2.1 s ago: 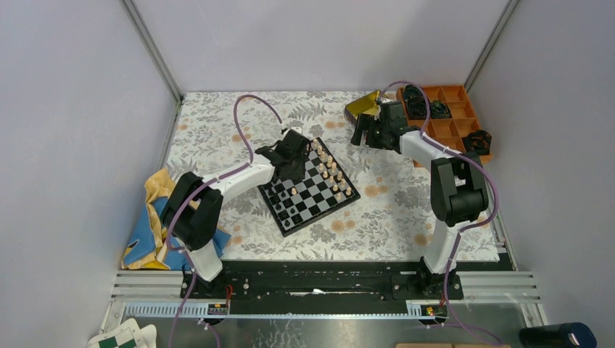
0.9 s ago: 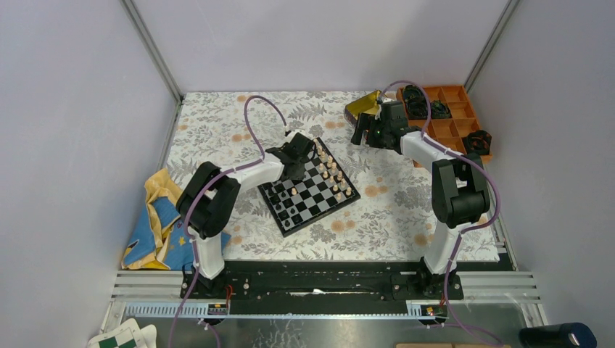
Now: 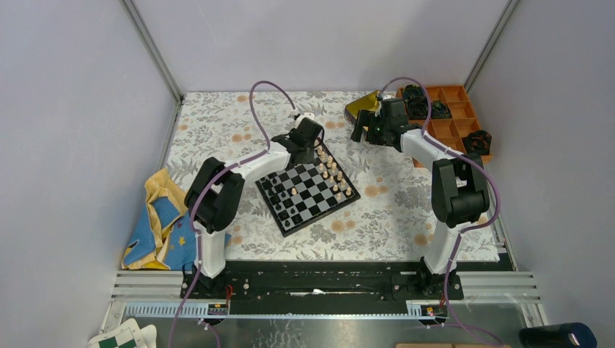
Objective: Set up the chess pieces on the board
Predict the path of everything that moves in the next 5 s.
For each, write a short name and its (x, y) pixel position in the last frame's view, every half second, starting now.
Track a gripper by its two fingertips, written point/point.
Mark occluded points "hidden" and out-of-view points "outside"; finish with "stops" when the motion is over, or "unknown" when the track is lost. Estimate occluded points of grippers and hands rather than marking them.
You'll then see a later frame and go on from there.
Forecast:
left gripper: (302, 161)/(307, 161) (307, 158)/(313, 158) (308, 157)/(314, 157) (308, 157)/(314, 157) (308, 156)/(314, 156) (308, 156)/(314, 156) (305, 156)/(312, 156) (302, 157)/(311, 157) (295, 163)/(303, 163) (281, 177)/(290, 177) (285, 185)/(294, 185)

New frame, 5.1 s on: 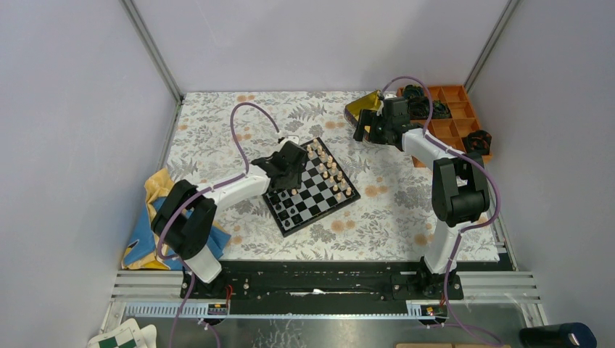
left gripper: (285, 186)/(294, 186) (287, 188)/(295, 188) (289, 190)/(296, 190) (290, 191)/(296, 191) (290, 190)/(296, 190) (295, 181)/(301, 181) (305, 170)/(311, 170) (311, 164)/(317, 164) stops

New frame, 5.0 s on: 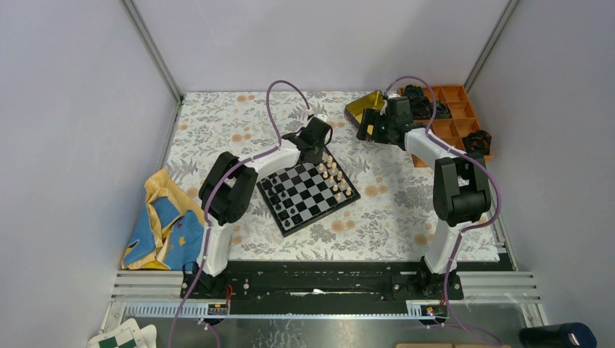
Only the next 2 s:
left gripper: (312, 161)/(318, 161) (312, 161)/(318, 161) (299, 157)/(311, 156) (261, 145)/(288, 142) (224, 134)/(265, 127)
right gripper: (360, 139)/(375, 142) (360, 139)/(375, 142) (362, 140)/(377, 143) (369, 142)/(384, 144) (375, 143)/(390, 146)

